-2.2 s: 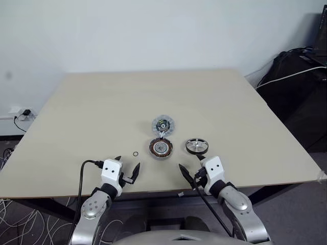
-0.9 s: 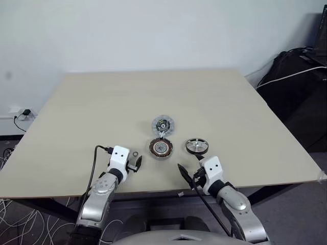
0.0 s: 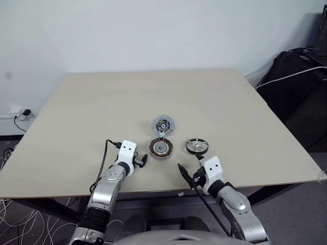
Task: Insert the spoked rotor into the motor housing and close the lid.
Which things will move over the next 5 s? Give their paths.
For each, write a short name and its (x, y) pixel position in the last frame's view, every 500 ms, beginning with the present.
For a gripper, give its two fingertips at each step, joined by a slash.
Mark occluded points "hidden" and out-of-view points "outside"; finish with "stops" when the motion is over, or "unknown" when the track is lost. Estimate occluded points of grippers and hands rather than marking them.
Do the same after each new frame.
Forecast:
small metal ring: (135, 154) hidden hidden hidden hidden hidden (161, 147) stops
left gripper: (130, 151)/(147, 154) (132, 146)/(144, 147) (135, 140)/(140, 139) (146, 136)/(151, 136) (155, 142)/(159, 142) (155, 142)/(163, 145) (145, 133)/(161, 140) (130, 139)/(135, 139) (127, 141)/(130, 140) (121, 147)/(123, 146) (124, 155)/(127, 155)
right gripper: (178, 163)/(196, 154) (178, 163)/(195, 154) (177, 163)/(195, 154) (177, 163)/(195, 154) (177, 162)/(196, 153) (177, 162)/(195, 154) (177, 164)/(195, 155) (175, 164)/(193, 155) (174, 162)/(192, 153) (169, 156)/(178, 150) (163, 151)/(166, 147)

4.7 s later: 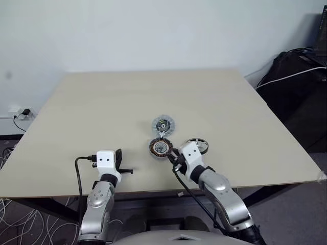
left gripper: (118, 150)/(121, 149) (128, 159)/(131, 159) (132, 158)/(134, 157) (133, 158)/(135, 157) (135, 157)/(137, 157) (136, 157)/(138, 157) (137, 158)/(139, 158) (138, 159)/(141, 159) stops
right gripper: (167, 154)/(172, 148) (160, 149)/(162, 147) (156, 148)/(158, 146) (154, 146)/(156, 144) (157, 147)/(159, 145) (160, 147)/(162, 145) (177, 147)/(179, 145) (195, 147)/(197, 145) (202, 147)/(204, 144) (196, 147)/(197, 144) (199, 146)/(200, 143)

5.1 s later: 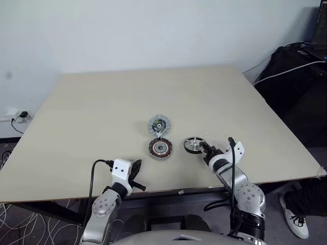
spoked rotor: (195, 145) (183, 146) (167, 147) (157, 148) (159, 146) (159, 145) (162, 147) (159, 149) stops
right gripper: (200, 146)/(201, 142) (191, 147)/(192, 143) (176, 147)/(177, 143) (166, 147)/(167, 143) (168, 148)/(170, 144) (168, 145)/(169, 142) (168, 144)/(168, 137) (167, 136)/(167, 132) (159, 144)/(161, 141) stops

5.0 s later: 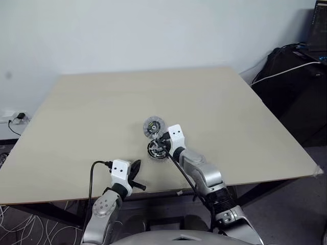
right gripper: (158, 143)/(160, 140) (152, 145)/(154, 142) (151, 143)/(153, 140) (151, 139)/(153, 136) (151, 135)/(153, 132) (153, 142)/(155, 139) (157, 143)/(159, 140) (161, 148)/(163, 145) (158, 149)/(160, 146) (159, 148)/(161, 145) (159, 147)/(162, 143)

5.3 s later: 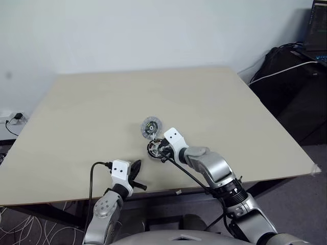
spoked rotor: (158, 149) (157, 147) (155, 146) (156, 145) (155, 146) (154, 150) (152, 153) (149, 152) (152, 154) (151, 153) (162, 152)
motor housing with copper coils: (158, 150) (157, 149) (155, 148) (156, 147) (155, 148) (154, 152) (153, 155) stops
round lid with circuit board: (151, 128) (149, 126) (146, 126) (146, 126) (146, 126) (144, 130) (144, 133) (140, 132) (142, 133) (145, 133) (145, 133)
right gripper: (159, 146)/(162, 142) (161, 146)/(164, 142) (161, 147)/(164, 142) (161, 148)/(165, 144) (160, 150)/(164, 145) (159, 153)/(162, 148) (158, 153)/(162, 149) (156, 152)/(160, 148) (158, 155)/(161, 151) (157, 154)/(161, 150) (167, 154)/(171, 149)

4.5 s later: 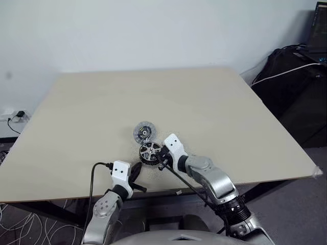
spoked rotor: (151, 153) (162, 152) (173, 151) (179, 151) (178, 152) stops
right gripper: (157, 154)/(161, 150) (167, 154)/(171, 149) (178, 154)/(182, 149) (178, 150)/(185, 145) (165, 145)/(174, 141) (151, 146)/(153, 141) (144, 148)/(146, 144) (144, 148)/(146, 145) (147, 151)/(149, 148) stops

